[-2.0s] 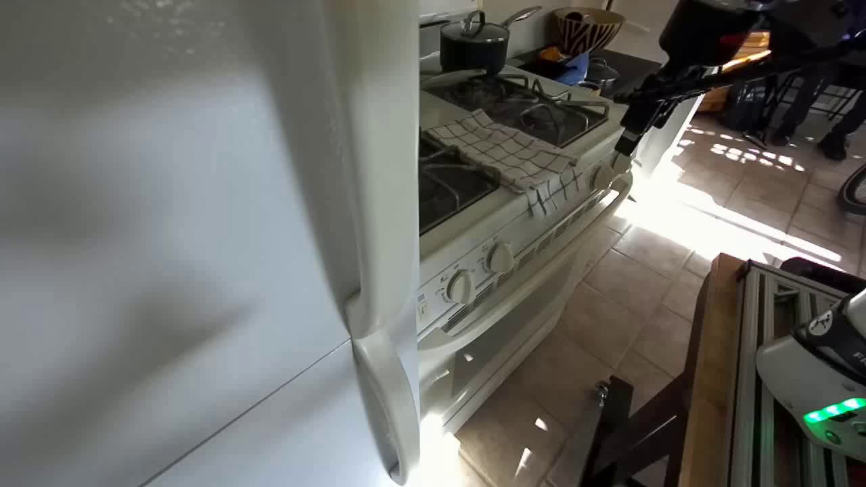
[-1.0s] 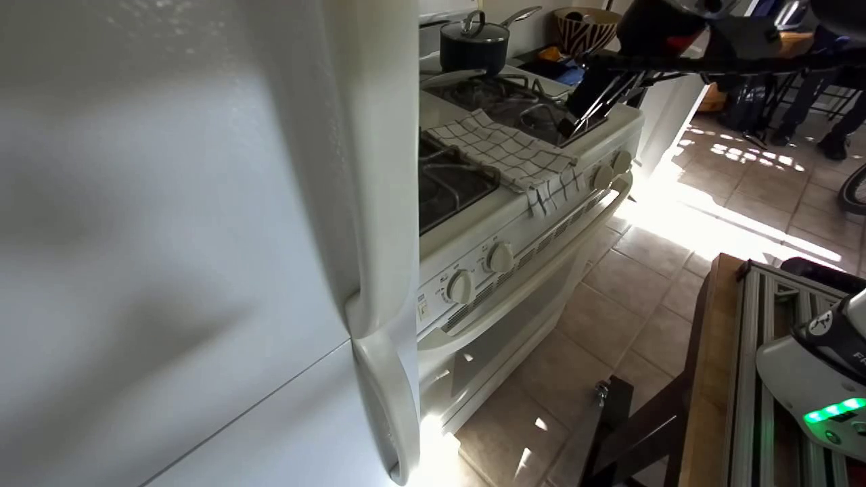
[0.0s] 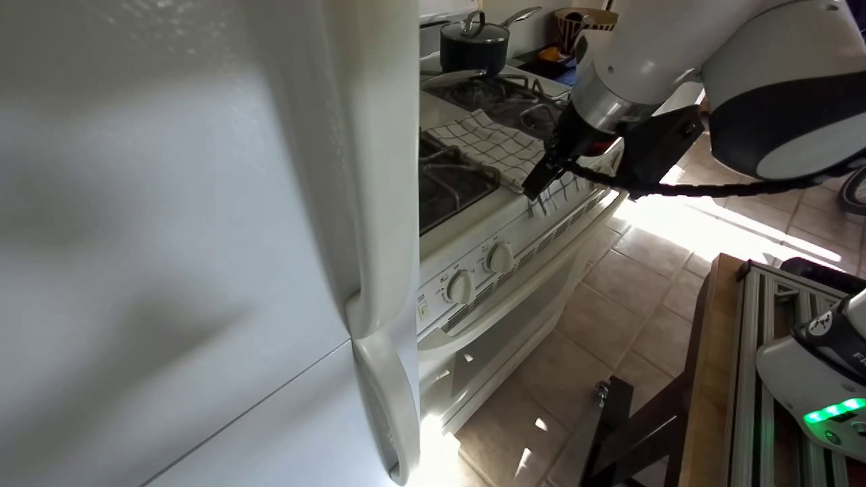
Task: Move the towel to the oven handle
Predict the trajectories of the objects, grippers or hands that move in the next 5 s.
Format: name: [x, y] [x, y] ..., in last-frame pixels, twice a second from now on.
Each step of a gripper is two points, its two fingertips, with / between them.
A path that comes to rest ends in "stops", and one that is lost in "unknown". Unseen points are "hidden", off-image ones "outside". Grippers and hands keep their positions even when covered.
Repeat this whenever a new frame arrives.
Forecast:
gripper: [562, 163]/[530, 194] [547, 173]/[526, 196] [531, 173]/[514, 190] [518, 178]/[518, 178] [512, 168]/[512, 168] [505, 158]/[505, 159] [508, 162]/[506, 164] [517, 170]/[508, 178] [525, 170]/[512, 183] [525, 172]/[516, 182] [534, 163]/[509, 191]

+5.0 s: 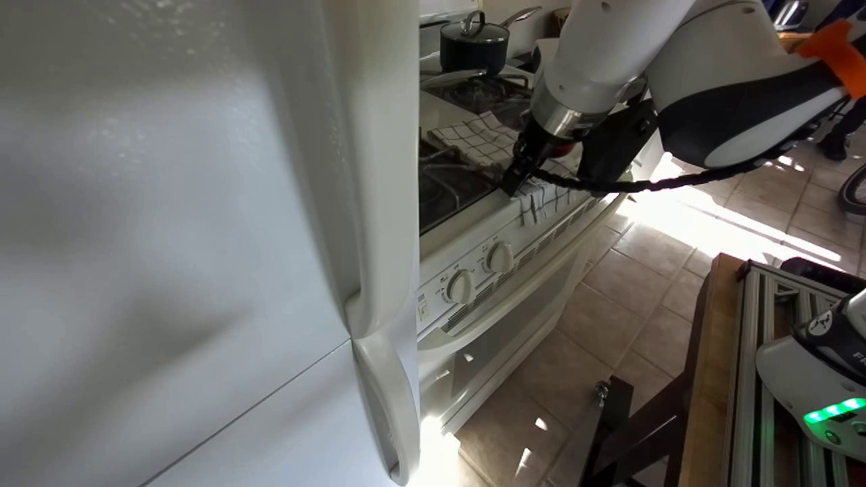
white checkered towel: [510, 161] [511, 164] [511, 164] [511, 164] [516, 161] [532, 157] [573, 142] [608, 126] [643, 109] [681, 120] [691, 134]
gripper: [534, 163]/[509, 191] [533, 163]/[507, 193] [520, 175]/[510, 185] [501, 168]/[500, 169] [500, 151]/[499, 152] [548, 122]/[547, 123] [614, 93]/[613, 94] [681, 54]/[680, 56] [706, 17]/[705, 19] [756, 8]/[755, 10] [761, 13]/[761, 14]

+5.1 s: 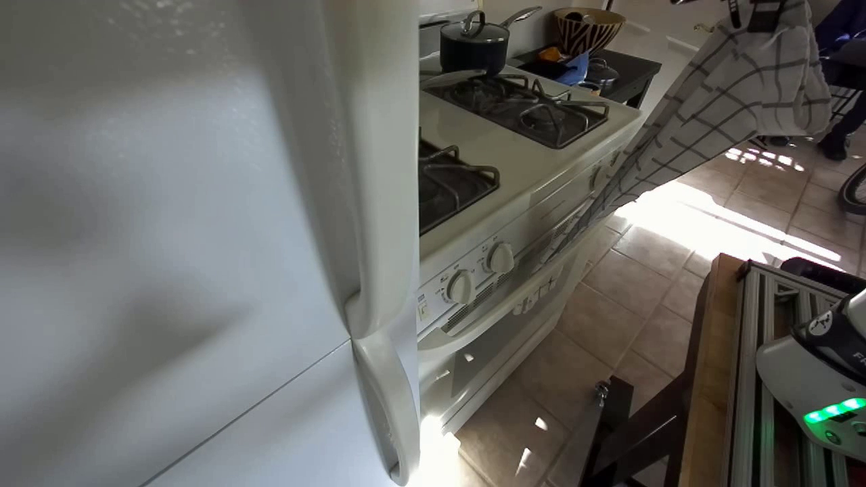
white checkered towel: [691, 137] [680, 185] [652, 232] [628, 259] [615, 267] [606, 272] [612, 272] [628, 268] [644, 265] [647, 268] [555, 277]
gripper: [761, 23]/[761, 25] [755, 90]/[754, 91] [741, 168]/[740, 170] [712, 211]/[712, 213] [697, 228]/[697, 229] [677, 244]/[677, 245] [678, 244]/[678, 246] [709, 245]/[709, 247] [764, 231]/[764, 232] [786, 236]/[789, 240] [773, 233]/[804, 268]

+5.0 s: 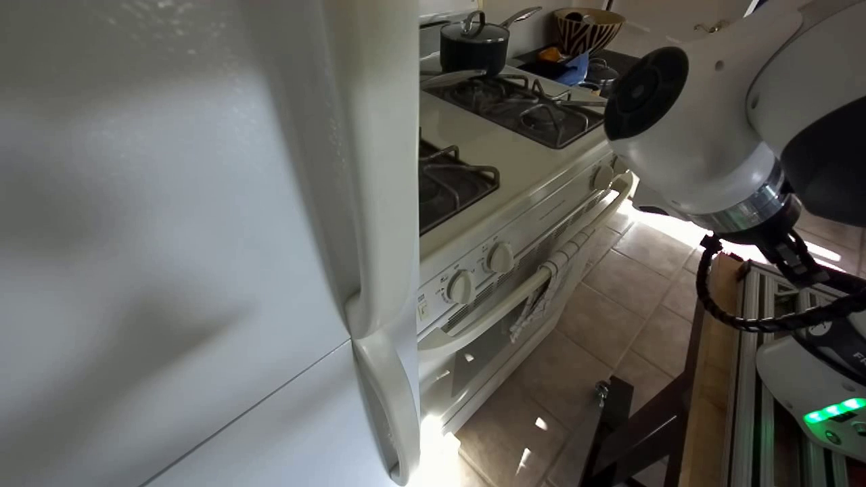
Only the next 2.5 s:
gripper: [773, 233]/[804, 268] [714, 238]/[752, 292] [652, 230]/[676, 280] [613, 181]/[621, 227] [625, 128]/[624, 167] [647, 99]/[641, 133]

